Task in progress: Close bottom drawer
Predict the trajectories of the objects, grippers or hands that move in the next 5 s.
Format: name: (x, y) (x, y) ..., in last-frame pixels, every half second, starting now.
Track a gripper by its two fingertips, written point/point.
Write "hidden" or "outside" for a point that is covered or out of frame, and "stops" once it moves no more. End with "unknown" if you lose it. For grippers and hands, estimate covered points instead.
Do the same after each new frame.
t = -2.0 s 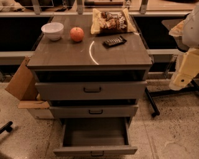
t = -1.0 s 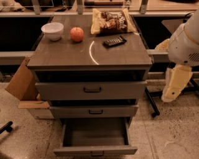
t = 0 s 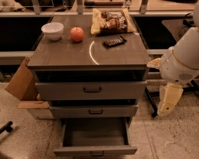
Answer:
robot gripper with yellow fingers: (147, 65)/(160, 115) (140, 77)/(154, 126) (134, 90)/(149, 139) (129, 98)/(144, 145) (126, 102)/(142, 148) (122, 108)/(139, 153) (120, 117)/(138, 158) (119, 123)/(136, 158) (118, 125)/(135, 158) (118, 129)/(134, 158) (117, 134)/(132, 158)

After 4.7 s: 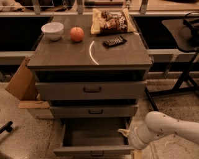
robot gripper with yellow fingers: (118, 130)/(134, 158) (116, 135)/(131, 158) (115, 137)/(130, 158) (113, 138)/(128, 158) (111, 144)/(123, 158) (112, 152)/(116, 158) (113, 157)/(114, 158) (113, 158)/(114, 158) (113, 158)/(114, 158) (113, 158)/(114, 158) (113, 157)/(114, 158)

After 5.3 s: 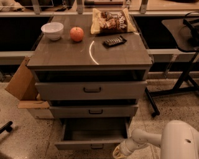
grey drawer with black handle: (96, 132) (96, 128) (96, 126) (96, 126) (96, 126) (96, 124) (96, 122) (96, 121) (96, 119) (96, 118) (96, 117)
robot gripper with yellow fingers: (113, 155)/(114, 157) (114, 151)/(115, 153) (115, 148)/(116, 149) (115, 143)/(116, 145) (116, 140)/(116, 142) (115, 137)/(116, 139) (114, 134)/(115, 135) (114, 131)/(114, 133) (113, 129)/(114, 130) (112, 127)/(113, 128) (113, 127)/(114, 128)

